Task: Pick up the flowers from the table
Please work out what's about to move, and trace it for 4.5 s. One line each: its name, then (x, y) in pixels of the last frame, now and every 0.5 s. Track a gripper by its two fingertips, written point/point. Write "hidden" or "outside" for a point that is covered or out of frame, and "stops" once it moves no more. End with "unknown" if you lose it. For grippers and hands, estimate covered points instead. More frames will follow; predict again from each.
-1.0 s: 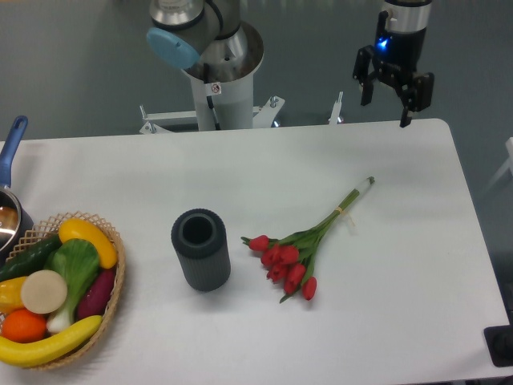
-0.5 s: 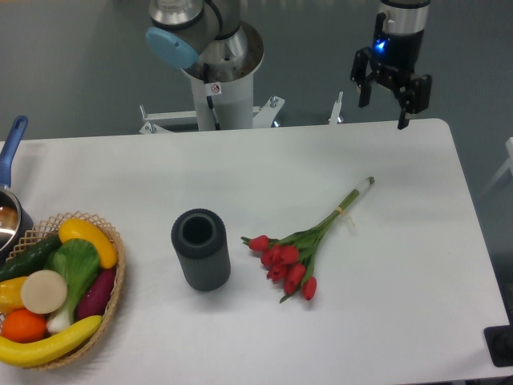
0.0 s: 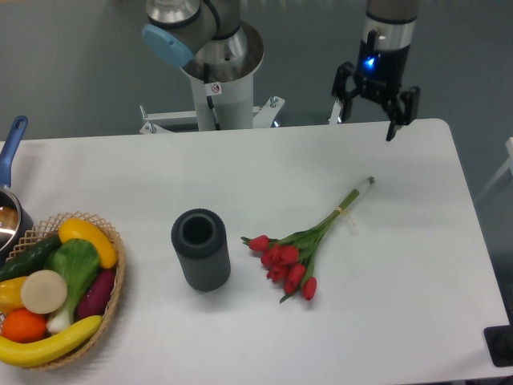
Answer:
red tulip bouquet: (303, 244) (303, 244) (303, 244) (303, 244) (303, 244) (303, 244) (301, 244) (299, 238) (298, 227) (297, 216)
gripper: (389, 137)/(348, 119) (355, 174)/(315, 153) (342, 215)/(304, 195) (341, 233)/(305, 212) (334, 234)/(300, 212) (329, 239)/(296, 217) (319, 235)/(304, 225) (318, 232)/(312, 228) (319, 229)/(312, 225) (320, 214)/(311, 211)

